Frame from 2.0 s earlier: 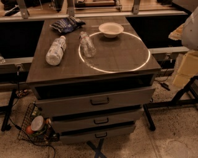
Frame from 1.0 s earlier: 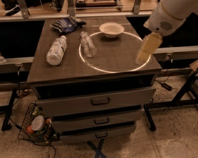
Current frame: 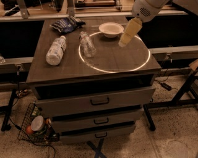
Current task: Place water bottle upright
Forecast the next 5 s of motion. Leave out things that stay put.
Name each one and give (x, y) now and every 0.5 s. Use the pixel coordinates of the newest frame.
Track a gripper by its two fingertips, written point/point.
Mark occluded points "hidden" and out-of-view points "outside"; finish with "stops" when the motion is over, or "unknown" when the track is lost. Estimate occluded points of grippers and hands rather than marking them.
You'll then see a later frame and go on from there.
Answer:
clear plastic water bottle: (88, 44) (88, 44) (88, 44) (88, 44) (88, 44) (88, 44) (88, 44) (88, 44) (87, 44) (87, 44) (89, 38)
robot gripper with yellow fingers: (121, 45)/(132, 13) (108, 41)/(125, 13) (97, 36)/(117, 11) (86, 34)/(110, 15) (71, 35)/(100, 25) (68, 38)/(96, 26) (67, 43)/(96, 29) (66, 47)/(95, 33) (70, 47)/(93, 36) (75, 45)/(89, 38) (79, 37)/(89, 31)

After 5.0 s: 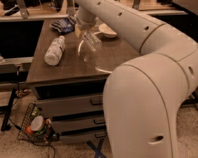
clear plastic water bottle: (89, 38) (92, 28) (94, 19) (99, 19) (105, 18) (115, 18) (125, 21) (121, 24) (116, 27) (113, 30) (113, 33)
robot gripper with yellow fingers: (79, 37)/(89, 31) (80, 25)/(89, 20) (83, 14)/(93, 10) (88, 13)/(97, 9) (94, 12)/(102, 7) (105, 13)/(114, 8) (116, 17)/(129, 11) (112, 19)/(125, 14) (108, 22)/(122, 17) (105, 25)/(120, 20) (105, 30)/(119, 24)

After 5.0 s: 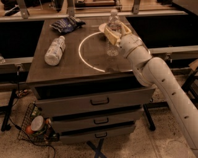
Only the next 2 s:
clear plastic water bottle: (113, 33) (112, 36) (111, 37) (110, 38) (109, 38)
robot gripper with yellow fingers: (105, 30)/(119, 24) (104, 32)/(119, 26) (102, 33)/(118, 27) (100, 39)/(126, 27) (97, 44)/(133, 27)

